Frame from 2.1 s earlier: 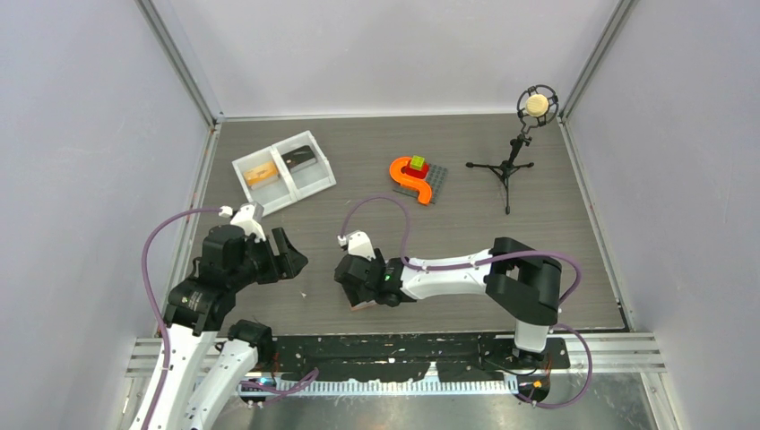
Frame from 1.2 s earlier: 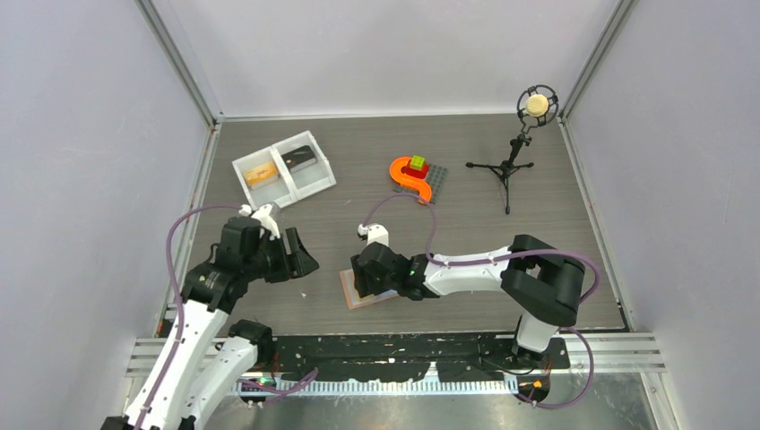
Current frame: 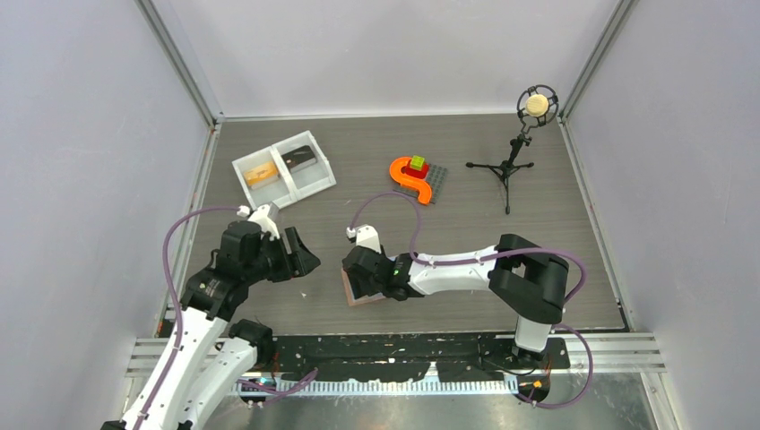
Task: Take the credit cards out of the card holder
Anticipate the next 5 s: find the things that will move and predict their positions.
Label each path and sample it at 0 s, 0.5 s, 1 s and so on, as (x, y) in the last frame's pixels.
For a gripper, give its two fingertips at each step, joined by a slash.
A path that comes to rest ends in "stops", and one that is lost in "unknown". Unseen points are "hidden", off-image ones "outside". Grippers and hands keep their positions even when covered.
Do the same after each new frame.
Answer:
robot's left gripper: (299, 264)/(319, 260) (299, 266)/(319, 262) (299, 266)/(319, 262) (304, 269)/(322, 264) (319, 271)/(333, 267) (337, 265)/(342, 264) (341, 265)/(345, 264) stops

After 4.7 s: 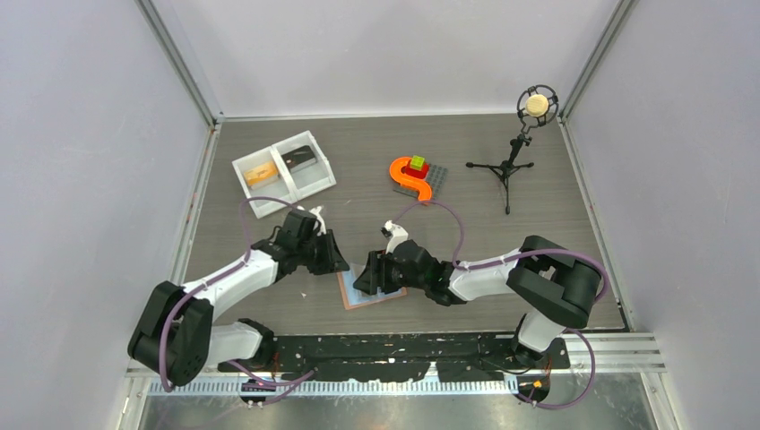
robot's left gripper: (343, 268)/(348, 267) (343, 267)/(348, 266) (343, 269)/(349, 267) (344, 270)/(350, 268) (345, 271)/(351, 269) (347, 270)/(353, 268) (351, 268)/(356, 267) (355, 267)/(361, 266) (359, 268)/(365, 267) (377, 268)/(383, 267) (369, 267)/(378, 265)
robot's right gripper: (355, 285)/(369, 281) (355, 284)/(369, 281) (355, 284)/(369, 281) (355, 284)/(369, 281) (355, 285)/(371, 281) (356, 285)/(375, 280) (363, 281)/(381, 277) (376, 272)/(395, 268) (400, 261)/(416, 258) (398, 262)/(415, 258) (385, 269)/(400, 264)

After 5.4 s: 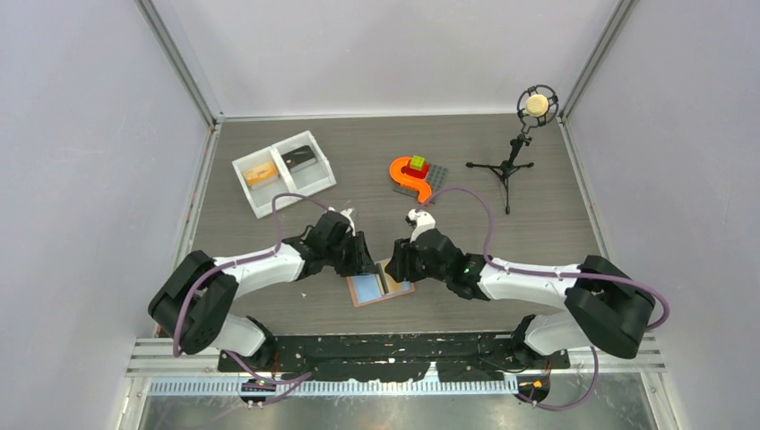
orange credit card: (388, 277) (387, 277) (386, 277) (386, 278) (378, 277) (363, 275) (362, 256) (366, 259) (370, 259) (380, 241) (381, 240)
robot's left gripper: (368, 271)/(377, 270) (371, 271)/(379, 269) (377, 271)/(380, 270) (375, 270)/(377, 269) (372, 270)/(372, 270) (353, 267)/(354, 267) (352, 250)/(353, 250) (355, 252)/(355, 252) (348, 256)/(355, 252) (331, 245)/(344, 244) (345, 243)/(357, 244)
robot's right gripper: (386, 269)/(399, 266) (389, 277)/(398, 274) (390, 277)/(397, 276) (390, 277)/(397, 276) (391, 277)/(397, 276) (397, 270)/(405, 267) (385, 279)/(392, 265) (370, 284)/(378, 265) (375, 267)/(376, 267) (391, 251)/(392, 251) (394, 246)/(394, 246)

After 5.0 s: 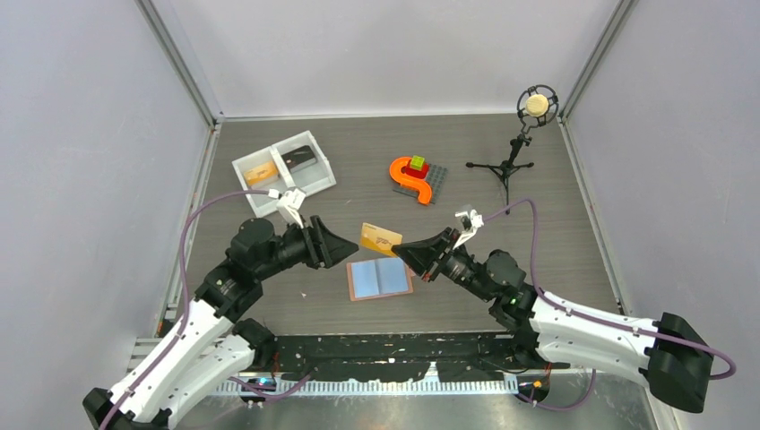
orange credit card: (381, 239) (373, 244) (364, 238) (303, 191) (266, 169) (259, 165) (261, 170) stops
robot's left gripper: (346, 243)/(357, 244) (363, 241)/(364, 241) (354, 236)/(354, 236) (291, 184)/(291, 183) (249, 160)/(249, 160) (246, 157)/(246, 157) (250, 165)/(251, 164) (251, 164)/(251, 163) (250, 164)/(253, 160) (243, 155)/(248, 150) (243, 156)/(249, 147)
robot's right gripper: (394, 246)/(394, 246) (390, 254)/(390, 254) (394, 262)/(399, 252) (403, 268)/(415, 252) (405, 267)/(421, 250) (403, 258)/(423, 242) (409, 245)/(432, 232) (411, 242)/(434, 230) (412, 240)/(436, 229) (416, 238)/(441, 228) (413, 225)/(442, 218)

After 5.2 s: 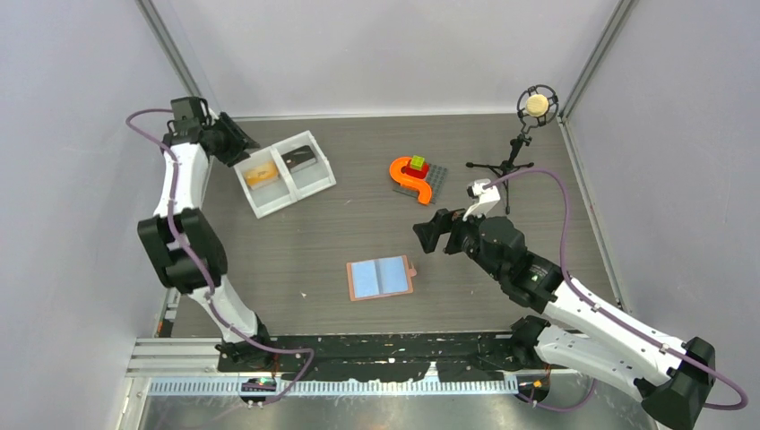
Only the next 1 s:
robot's left gripper: (250, 154)/(259, 145) (307, 187)/(336, 182) (302, 227)/(329, 231)
robot's right gripper: (416, 226)/(446, 219) (432, 226)/(464, 222) (439, 229)/(471, 225)

